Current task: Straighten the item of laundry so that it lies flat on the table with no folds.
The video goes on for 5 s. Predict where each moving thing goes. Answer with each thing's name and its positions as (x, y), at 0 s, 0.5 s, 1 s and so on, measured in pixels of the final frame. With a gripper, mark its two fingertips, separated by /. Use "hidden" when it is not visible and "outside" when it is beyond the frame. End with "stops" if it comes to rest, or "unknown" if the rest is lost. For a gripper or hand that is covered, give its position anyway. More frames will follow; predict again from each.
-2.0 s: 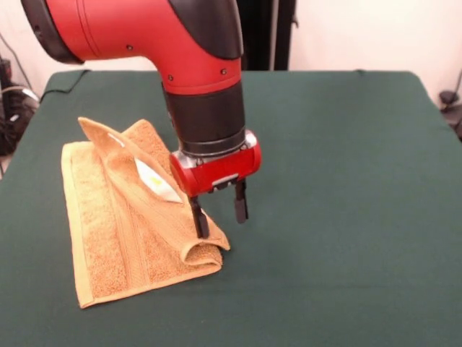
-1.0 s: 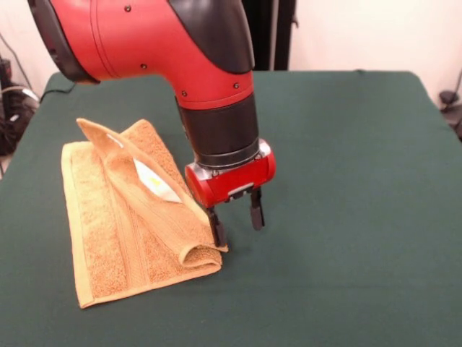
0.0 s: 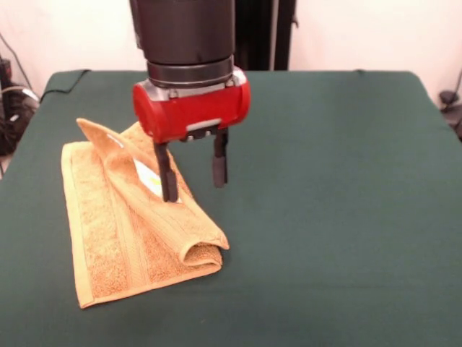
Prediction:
gripper: (215, 186)/(179, 196) (192, 205)/(153, 216) (203, 223)/(168, 235) (216, 233)/(184, 245) (227, 240)/(197, 252) (230, 241)/(201, 253) (221, 248)/(221, 248) (221, 248)/(221, 248) (221, 248)/(220, 249) (235, 242)/(205, 255) (230, 239)/(199, 252)

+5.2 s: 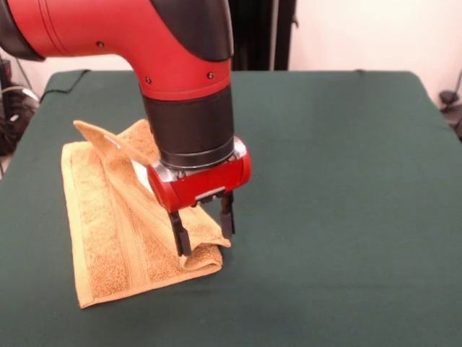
gripper: (226, 236)/(194, 249) (211, 236)/(178, 249) (207, 239)/(173, 252) (206, 240)/(173, 252) (204, 240)/(171, 252) (192, 239)/(158, 251) (178, 238)/(143, 249) (165, 236)/(129, 247) (175, 228)/(142, 239) (191, 218)/(160, 230) (194, 213)/(164, 225)

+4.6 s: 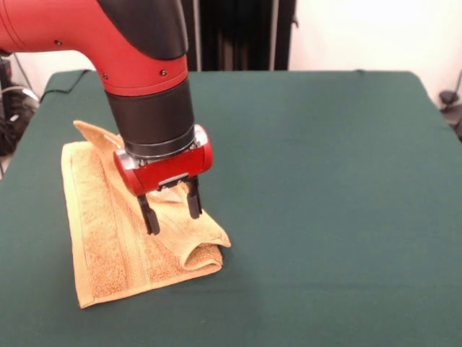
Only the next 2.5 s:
gripper: (193, 217)/(162, 229) (193, 213)/(163, 225) (197, 219)/(169, 231) (193, 225)/(173, 233) (182, 230)/(182, 230) (183, 229)/(183, 229)

